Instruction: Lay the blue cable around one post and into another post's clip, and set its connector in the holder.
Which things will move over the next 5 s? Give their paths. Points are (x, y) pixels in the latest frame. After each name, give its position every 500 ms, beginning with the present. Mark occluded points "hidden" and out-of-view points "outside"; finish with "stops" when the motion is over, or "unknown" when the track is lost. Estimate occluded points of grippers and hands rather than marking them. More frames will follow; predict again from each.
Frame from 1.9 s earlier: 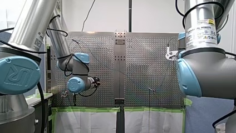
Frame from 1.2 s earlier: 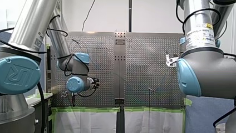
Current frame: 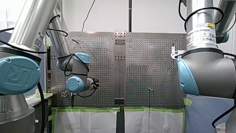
robot's right gripper: (180, 56) (180, 57) (179, 54) (176, 57) (175, 56) (175, 58) (175, 58) (175, 59) (174, 59) (175, 57) (176, 58)

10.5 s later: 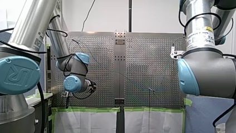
robot's left gripper: (94, 88) (94, 88) (94, 88) (94, 88) (94, 88) (94, 89) (93, 89) (94, 86) (95, 84) (93, 83) (93, 83)
robot's right gripper: (177, 56) (178, 56) (182, 57) (188, 59) (187, 55) (178, 60) (172, 66) (165, 73) (157, 76) (150, 82) (144, 84)

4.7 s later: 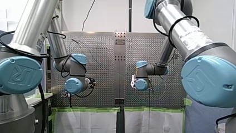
robot's right gripper: (148, 83) (143, 86) (140, 92) (137, 99) (143, 102) (136, 95) (130, 94) stops

